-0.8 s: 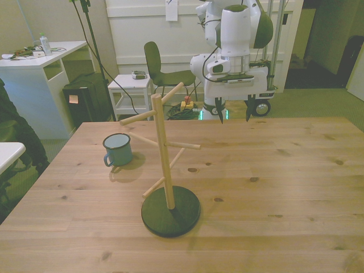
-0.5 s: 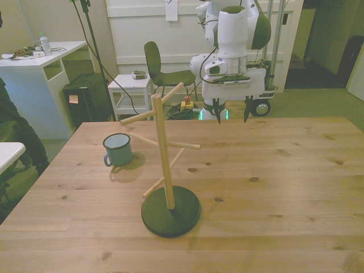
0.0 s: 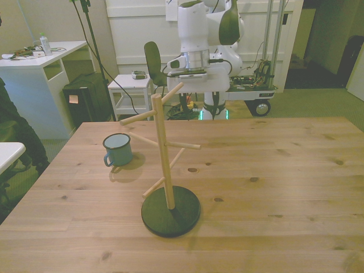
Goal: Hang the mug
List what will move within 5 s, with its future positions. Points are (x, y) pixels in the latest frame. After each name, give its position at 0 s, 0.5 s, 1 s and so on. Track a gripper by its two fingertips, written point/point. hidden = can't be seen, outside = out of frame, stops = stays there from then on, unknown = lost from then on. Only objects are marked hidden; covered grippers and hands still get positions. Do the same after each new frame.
teal enamel mug: (118, 150) (118, 150) (118, 150) (118, 150) (118, 150) (118, 150) (118, 149) (118, 149) (118, 149) (116, 136) (113, 115)
robot gripper: (187, 118)/(214, 119) (154, 114)/(176, 116) (130, 114)/(147, 116) (108, 116)/(121, 119) (99, 128)/(111, 130) (103, 138)/(115, 140) (106, 144)/(116, 146) (107, 144)/(114, 146) (108, 145)/(112, 147) (106, 130)/(110, 131) (102, 107)/(107, 108)

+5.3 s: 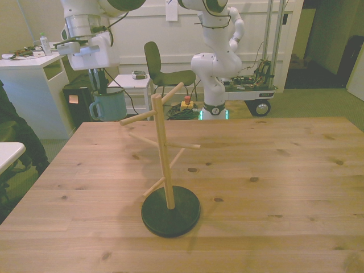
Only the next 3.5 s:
teal enamel mug: (109, 104) (113, 103) (121, 106) (127, 111) (132, 117) (139, 122) (141, 125) (148, 132)
robot gripper: (98, 95)/(104, 96) (101, 93)/(107, 95) (108, 95)/(114, 97) (113, 101)/(119, 102) (118, 107)/(124, 108) (124, 114)/(129, 115) (126, 117)/(131, 118) (133, 124)/(138, 125)

